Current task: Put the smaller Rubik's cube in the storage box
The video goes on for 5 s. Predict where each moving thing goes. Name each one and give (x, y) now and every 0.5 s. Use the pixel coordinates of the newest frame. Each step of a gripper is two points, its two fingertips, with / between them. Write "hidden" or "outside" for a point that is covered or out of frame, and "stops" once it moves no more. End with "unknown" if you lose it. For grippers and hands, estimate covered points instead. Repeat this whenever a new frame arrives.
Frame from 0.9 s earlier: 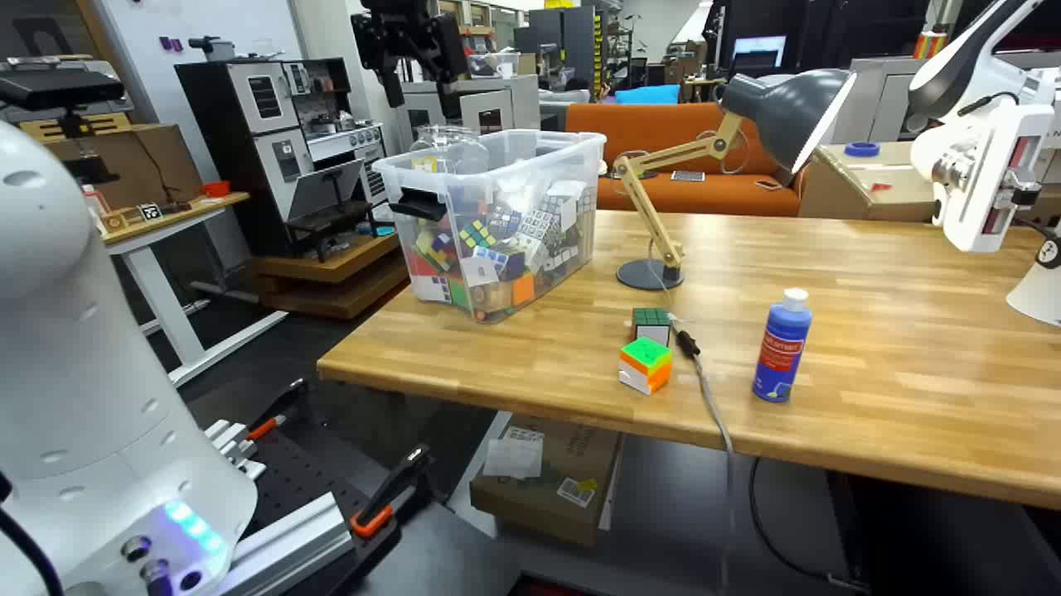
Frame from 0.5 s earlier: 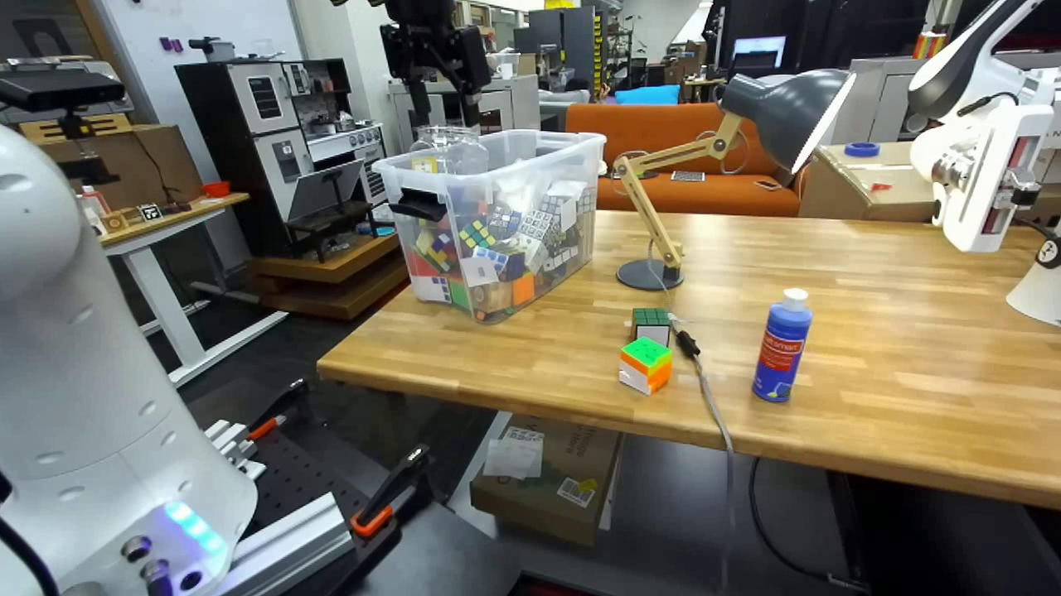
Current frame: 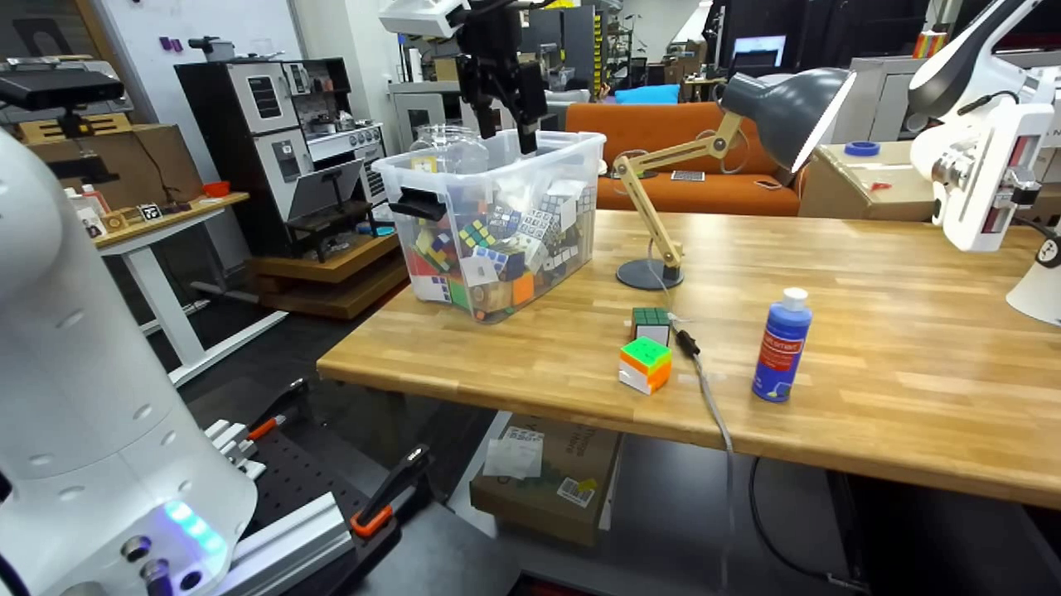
gripper: (530, 150)/(491, 138) (531, 148)/(493, 136) (556, 155)/(525, 139) (600, 215)/(578, 195) (598, 206)/(576, 187) (609, 213)/(588, 191) (655, 258)/(639, 234) (661, 274)/(647, 251) (661, 280)/(648, 257) (650, 322)/(641, 295) (644, 338)/(637, 312)

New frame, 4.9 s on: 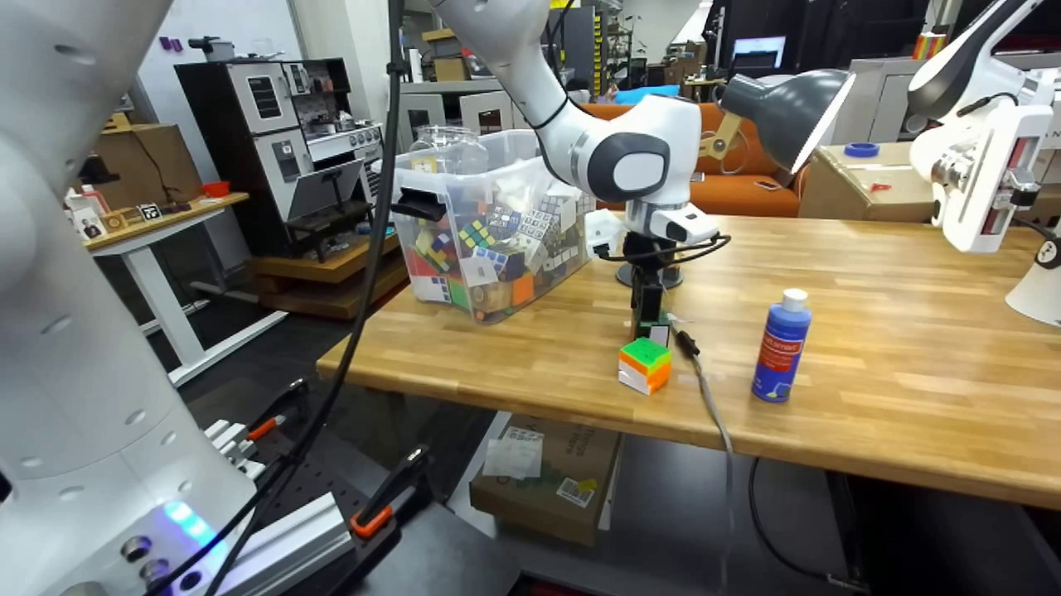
small black-edged Rubik's cube: (652, 326) (652, 325) (653, 315) (601, 235) (549, 155) (499, 99) (477, 146) (478, 184) (475, 191) stops
gripper: (644, 336)/(637, 309) (652, 343)/(645, 319) (658, 317)/(652, 303) (641, 246)/(632, 234) (582, 136)/(569, 128) (503, 88)/(485, 82) (490, 142)/(470, 137) (493, 185)/(472, 180) (489, 187)/(461, 179) (499, 179)/(457, 168) (532, 142)/(488, 129)

